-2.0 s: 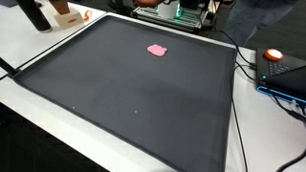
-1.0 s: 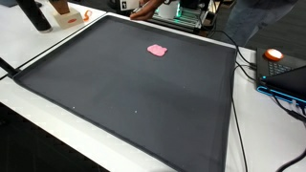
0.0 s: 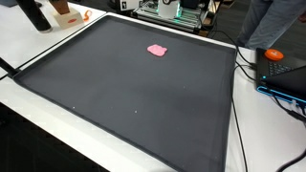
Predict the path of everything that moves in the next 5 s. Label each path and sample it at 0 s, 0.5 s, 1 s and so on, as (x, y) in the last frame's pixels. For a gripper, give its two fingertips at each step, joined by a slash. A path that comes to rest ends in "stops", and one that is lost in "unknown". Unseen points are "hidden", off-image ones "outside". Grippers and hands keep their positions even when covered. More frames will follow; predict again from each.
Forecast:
white dough scraper: (128, 1) (134, 3) (139, 5) (152, 16) (161, 27) (168, 32) (173, 38) (174, 42) (173, 43) (167, 42) (157, 38)
gripper: outside outside outside (152, 12)/(153, 12) (163, 23)/(164, 24) (171, 29)/(172, 29) (176, 35)/(177, 35) (178, 39)/(178, 39) (176, 40)/(176, 41) (171, 39)/(171, 39) (157, 35)/(157, 36)

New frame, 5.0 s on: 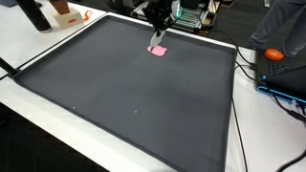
white dough scraper: (157, 38) (146, 35) (143, 34) (141, 34) (140, 34) (141, 34) (144, 30) (151, 21) (159, 9) (162, 5) (161, 6)
gripper: (157, 35)/(157, 36) (142, 30)/(143, 31) (138, 29)/(138, 30) (137, 30)/(137, 30) (136, 31)/(137, 32) (138, 31)/(139, 31) (142, 28)/(142, 28) (149, 19)/(150, 19) (162, 1)/(163, 1) outside outside

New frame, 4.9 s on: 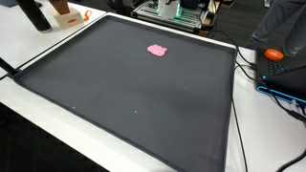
white dough scraper: (162, 5) (159, 16) (157, 26) (155, 36) (155, 39) (156, 42) (156, 46) (157, 49) (155, 49) (153, 46) (146, 42)
small pink dough piece: (152, 49) (152, 49) (152, 49) (152, 49) (152, 49) (152, 49) (152, 50) (152, 50) (151, 50) (150, 49) (143, 48)
gripper: outside (159, 15)/(160, 15) (153, 28)/(154, 28) (155, 34)/(155, 34) (154, 36)/(155, 36) (156, 39)/(157, 39) (156, 42)/(157, 42) (156, 46)/(157, 46) (154, 46)/(155, 46) (152, 42)/(153, 42) (144, 38)/(145, 39)

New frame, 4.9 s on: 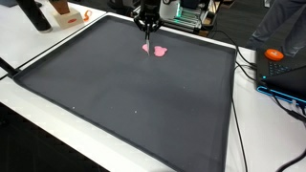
white dough scraper: (148, 43) (142, 40) (148, 33) (163, 26) (176, 26) (182, 31) (185, 39) (182, 43) (179, 46) (171, 45) (159, 41)
small pink dough piece: (146, 48) (136, 47) stops
gripper: (146, 39)/(147, 39) (142, 37)/(143, 37) (146, 29)/(147, 29) (164, 19)/(164, 19) (181, 18)/(182, 18) (185, 28)/(186, 28) (188, 37)/(188, 37) (185, 41)/(186, 42) (181, 43)/(182, 43) (173, 41)/(174, 42) (159, 37)/(160, 37)

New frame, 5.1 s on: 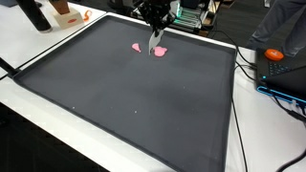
white dough scraper: (155, 40) (145, 34) (135, 28) (129, 25) (127, 25) (126, 25) (125, 26) (126, 26) (127, 24) (133, 17) (144, 6)
gripper: (155, 35)/(156, 36) (139, 28)/(140, 28) (129, 22)/(129, 22) (125, 21)/(125, 22) (123, 21)/(123, 21) (121, 21)/(122, 21) (121, 22)/(122, 22) (122, 22)/(122, 22) (124, 20)/(124, 21) (129, 14)/(130, 14) outside

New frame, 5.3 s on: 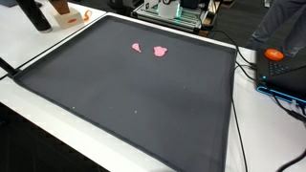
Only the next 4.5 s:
white dough scraper: (151, 0) hidden hidden hidden (141, 9) (137, 18) (135, 27) (135, 35) (135, 39) (136, 41)
gripper: outside outside outside outside outside (135, 13)/(136, 13) (132, 25)/(133, 25) (133, 32)/(133, 33) (133, 37)/(133, 37) (135, 38)/(135, 38)

